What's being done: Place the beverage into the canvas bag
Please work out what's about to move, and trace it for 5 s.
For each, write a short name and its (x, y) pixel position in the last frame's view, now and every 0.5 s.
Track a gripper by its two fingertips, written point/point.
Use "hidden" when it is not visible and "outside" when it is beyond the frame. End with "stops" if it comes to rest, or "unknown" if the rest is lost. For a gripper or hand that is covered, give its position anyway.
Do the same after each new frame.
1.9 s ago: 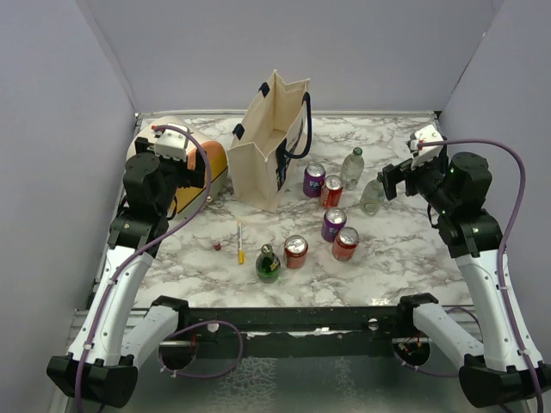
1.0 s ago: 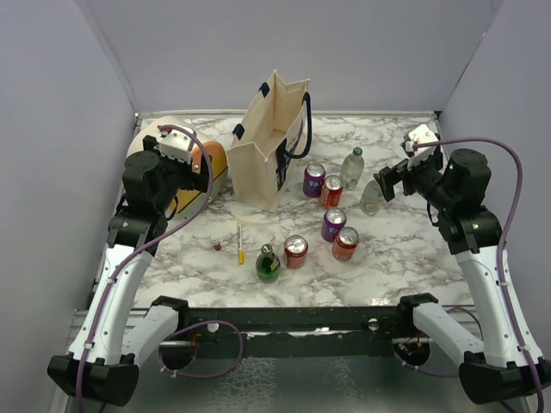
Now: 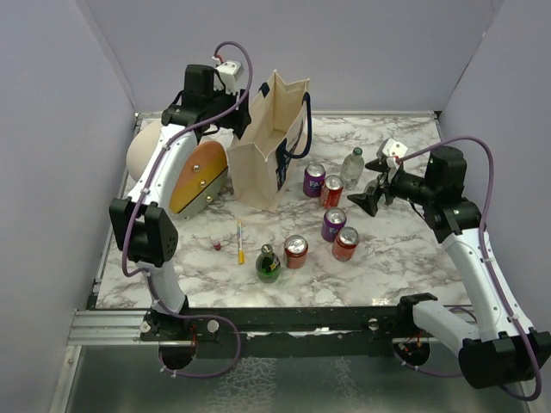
canvas bag: (269, 145) (268, 148) (266, 160) (270, 171) stops
yellow and white pen: (240, 243) (240, 243) (240, 245) (240, 257) (240, 261) stops
robot's left gripper: (231, 115)/(249, 120) (244, 128)/(245, 128) (246, 145)/(247, 145) (248, 161)/(250, 161) (244, 166)/(259, 166) (228, 140)/(254, 150) (227, 134)/(252, 148) (239, 135)/(264, 147) stops
robot's right gripper: (348, 195)/(365, 165) (348, 192)/(365, 163) (349, 190)/(367, 163) (352, 190)/(372, 166) (357, 187)/(380, 166) (359, 187)/(383, 166) (358, 168)/(381, 146) (352, 162)/(370, 140) (352, 165)/(370, 150) (348, 161)/(361, 153) (352, 156)/(357, 152)

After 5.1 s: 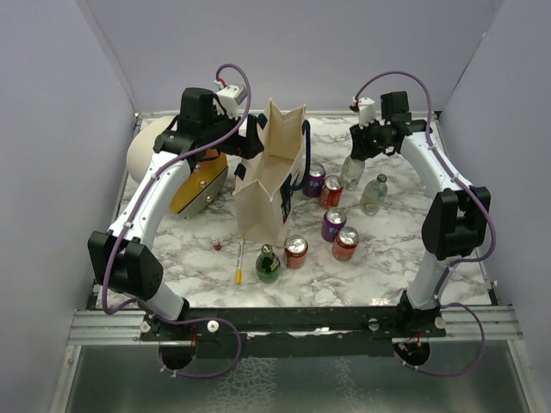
clear glass bottle: (353, 168) (357, 146) (345, 125) (322, 103) (298, 113) (287, 132) (278, 154) (279, 156) (282, 147) stops
robot's left gripper: (239, 139)/(263, 147) (235, 138)/(260, 146) (234, 138)/(257, 146) (236, 143)/(255, 150) (238, 146)/(254, 151) (239, 150)/(253, 155) (240, 146)/(258, 154) (246, 147)/(260, 155) (250, 155)/(256, 157) (252, 157)/(253, 158) (252, 161)/(253, 161)
robot's right gripper: (352, 155)/(359, 152) (356, 138)/(363, 134) (344, 99)/(351, 93) (317, 85)/(324, 77) (292, 94)/(298, 86) (273, 104)/(278, 96) (266, 140)/(269, 133) (270, 144)/(273, 136) (273, 132)/(276, 125) (271, 139)/(275, 132) (270, 135)/(274, 129)

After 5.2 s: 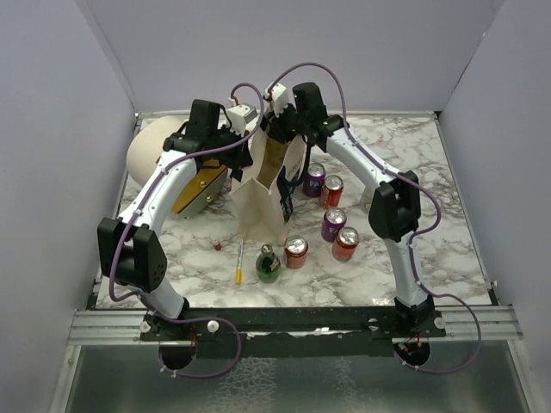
robot's right gripper: (271, 133)/(276, 127) (272, 138)/(277, 132) (271, 137)/(276, 131) (271, 136)/(276, 130) (271, 136)/(275, 131) (269, 139)/(279, 126) (271, 130)/(283, 114) (283, 119)/(298, 100) (322, 167)/(340, 151) (323, 186)/(341, 168) (323, 192)/(340, 175)

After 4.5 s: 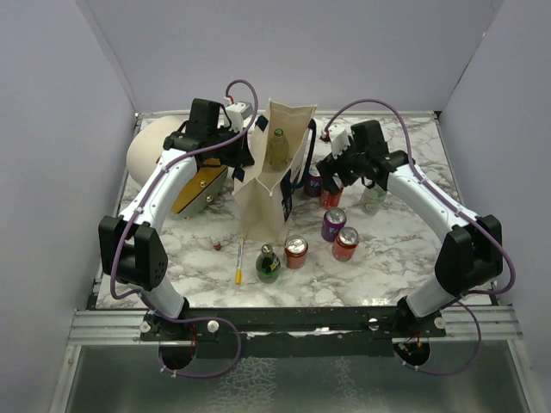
red cola can: (331, 192) (331, 192) (333, 191) (342, 174) (341, 112) (311, 104) (286, 117) (275, 132) (284, 142) (292, 150) (291, 155)
robot's right gripper: (323, 186)/(342, 169) (323, 192)/(340, 175) (325, 192)/(338, 180) (337, 175)/(351, 164) (338, 108)/(356, 94) (307, 104)/(324, 88) (282, 118)/(295, 101) (271, 133)/(283, 116) (276, 145)/(288, 129) (285, 150)/(296, 133) (280, 157)/(291, 141)

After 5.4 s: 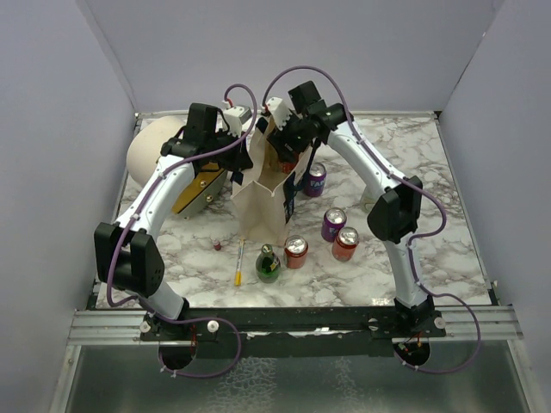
red cola can: (290, 158) (290, 162) (290, 163) hidden hidden hidden hidden (286, 169) (281, 176) (276, 182) (277, 183)
robot's right gripper: (280, 159)/(290, 143) (283, 160)/(293, 145) (285, 162)/(295, 148) (285, 162)/(295, 148) (285, 161)/(294, 147) (285, 162)/(294, 147) (284, 162)/(295, 145) (283, 161)/(295, 142) (280, 152)/(294, 133) (280, 137)/(297, 116) (284, 151)/(294, 134)

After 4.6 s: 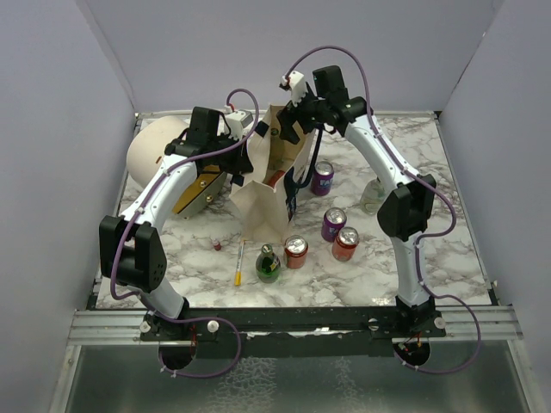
robot's left gripper: (252, 169)/(253, 169) (253, 170)/(253, 170) (255, 174)/(255, 175) (256, 180)/(257, 181) (258, 176)/(258, 177) (256, 175)/(261, 178) (256, 174)/(256, 174) (252, 175)/(253, 175) stops
robot's right gripper: (280, 137)/(296, 116) (285, 155)/(294, 139) (289, 172)/(295, 158) (289, 175)/(295, 157) (285, 175)/(290, 154) (275, 187)/(281, 162) (275, 191)/(276, 164) (279, 198)/(276, 172) (279, 199)/(274, 174) (279, 199)/(274, 179) (279, 201)/(274, 181)

